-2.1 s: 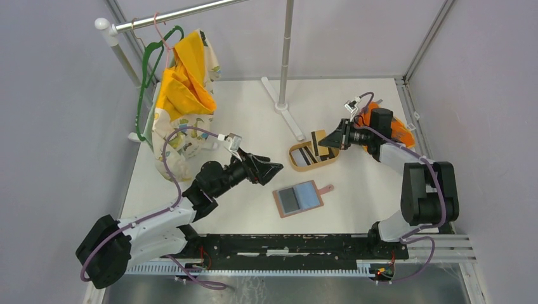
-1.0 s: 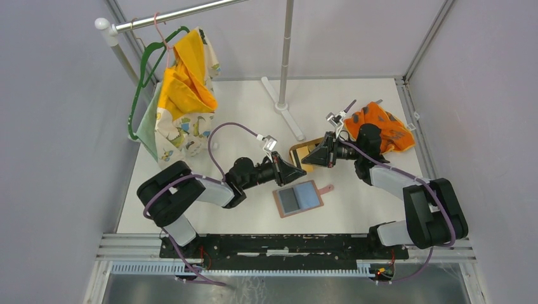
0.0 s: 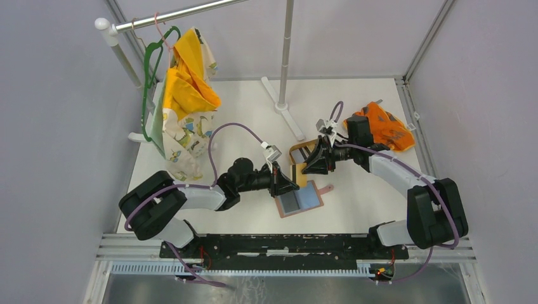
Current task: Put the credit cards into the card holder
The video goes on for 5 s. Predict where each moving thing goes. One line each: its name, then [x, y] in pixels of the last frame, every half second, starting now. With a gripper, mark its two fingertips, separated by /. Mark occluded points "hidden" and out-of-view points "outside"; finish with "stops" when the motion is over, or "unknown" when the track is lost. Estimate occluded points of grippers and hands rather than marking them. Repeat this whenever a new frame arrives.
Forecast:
gold card with black stripe: [299, 175] [301, 176] [304, 184] [304, 191] [304, 191] [305, 192] [304, 194] [304, 196] stops
robot's left gripper: [299, 187]/[299, 187] [288, 182]/[294, 188] [272, 188]/[279, 191] [270, 197]/[280, 199] [272, 197]/[283, 199] [275, 197]/[283, 198] stops
robot's right gripper: [302, 171]/[301, 167] [301, 171]/[301, 171] [306, 181]/[306, 181] [306, 185]/[306, 185] [307, 185]/[307, 185] [307, 186]/[307, 186] [307, 187]/[307, 187] [307, 190]/[307, 190] stops

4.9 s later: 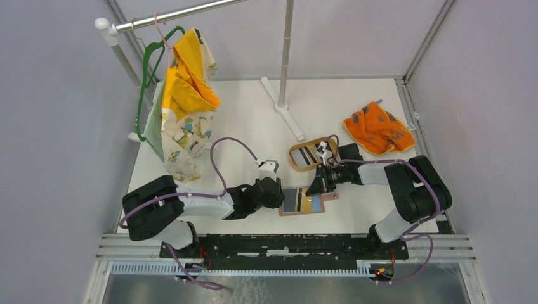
robot's left gripper: [278, 195]/[284, 196] [279, 195]/[285, 196] [280, 195]/[286, 196] [281, 194]/[286, 195] [282, 193]/[287, 194] [282, 194]/[287, 194] [282, 193]/[287, 194] [283, 194]/[288, 195] [283, 193]/[288, 195] [283, 193]/[291, 195] [295, 192]/[300, 194]

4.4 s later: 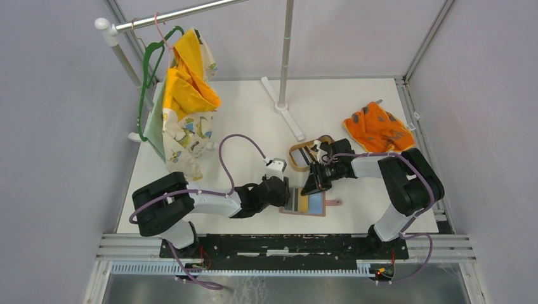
pink card holder with blue pockets: [303, 201] [304, 201] [304, 201] hidden hidden hidden [298, 194] [297, 194] [295, 193] [297, 191] [300, 188]
gold card with black stripe: [301, 200] hidden hidden hidden hidden hidden [292, 185] stops
robot's left gripper: [283, 193]/[290, 195] [292, 191]/[298, 193] [319, 200]/[321, 201] [318, 201]/[320, 202] [307, 199]/[316, 201] [295, 194]/[309, 196] [293, 187]/[307, 190] [277, 173]/[281, 173] [275, 175]/[279, 175] [278, 178]/[281, 178] [279, 180]/[282, 180]
robot's right gripper: [302, 193]/[304, 194] [301, 193]/[304, 193] [301, 193]/[304, 193] [301, 193]/[304, 193] [300, 193]/[304, 193] [302, 186]/[308, 184] [309, 175]/[312, 170] [300, 192]/[300, 192] [297, 193]/[297, 193] [298, 184]/[298, 184] [298, 181]/[298, 181]

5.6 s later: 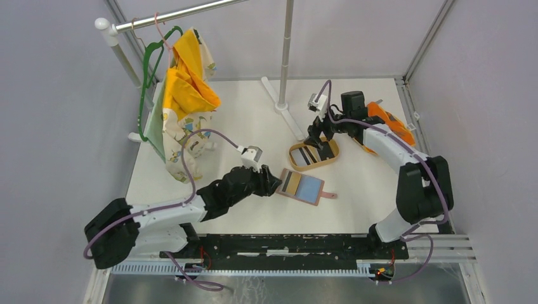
robot's left gripper: [271, 178]/[281, 181] [265, 175]/[284, 178] [273, 170]/[287, 171] [277, 167]/[288, 168] [278, 166]/[289, 166] [278, 166]/[289, 166] [280, 165]/[289, 166] [280, 166]/[290, 166] [279, 162]/[289, 163] [276, 163]/[286, 165] [275, 164]/[284, 166]
robot's right gripper: [304, 142]/[312, 124] [298, 153]/[307, 145] [301, 153]/[312, 147] [300, 154]/[312, 149] [297, 156]/[307, 153] [297, 154]/[302, 154] [297, 159]/[302, 159] stops

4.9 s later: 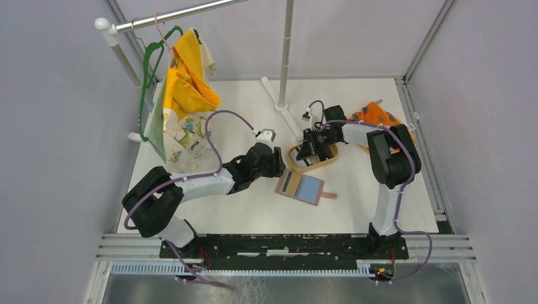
gold card with black stripe: [314, 154] [314, 154] [312, 154] [311, 155] [311, 154] [310, 154] [315, 151] [318, 151] [310, 166] [302, 189] [299, 192]
robot's left gripper: [274, 165]/[284, 166] [274, 165]/[284, 166] [274, 165]/[284, 166] [273, 163]/[283, 164] [272, 164]/[282, 165] [272, 164]/[282, 165] [272, 164]/[282, 165] [273, 166]/[282, 167] [269, 158]/[277, 166] [276, 188]/[283, 209] [286, 189]/[294, 208]
robot's right gripper: [298, 158]/[298, 158] [299, 157]/[300, 157] [300, 155]/[301, 155] [304, 154]/[305, 154] [308, 153]/[309, 153] [311, 152]/[312, 152] [314, 151]/[315, 151] [320, 146]/[320, 146] [313, 155]/[313, 155] [306, 189]/[306, 189] [302, 188]/[302, 188]

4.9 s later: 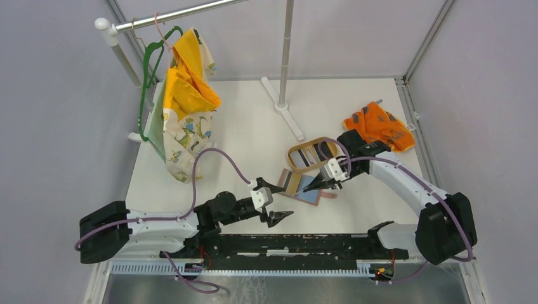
pink card holder with blue pockets: [301, 186] [301, 186] [301, 186] [301, 186] [301, 186] [301, 186] [301, 186] [295, 194] [292, 198] stops
gold card with black stripe: [291, 183] [291, 183] [291, 183] [291, 183] [291, 183] [291, 183] [291, 183] [285, 192] [282, 198] stops
gold card with black stripe: [299, 192] [294, 188] [293, 189] [293, 190] [289, 193] [284, 196] [279, 200] [277, 205] [278, 208] [281, 201] [283, 197]
robot's left gripper: [286, 189]/[293, 210] [290, 184]/[294, 194] [294, 189]/[294, 189] [292, 190]/[292, 190] [293, 190]/[293, 190] [284, 193]/[284, 193] [273, 198]/[273, 198] [272, 205]/[272, 205] [276, 206]/[276, 206] [277, 198]/[277, 198] [279, 193]/[279, 193]
robot's right gripper: [303, 190]/[303, 190] [297, 186]/[297, 186] [296, 188]/[296, 188] [296, 188]/[296, 188] [296, 188]/[296, 188] [309, 182]/[307, 171] [312, 174]/[312, 174] [295, 180]/[295, 179] [297, 180]/[296, 174] [304, 211]/[299, 204] [307, 212]/[302, 207]

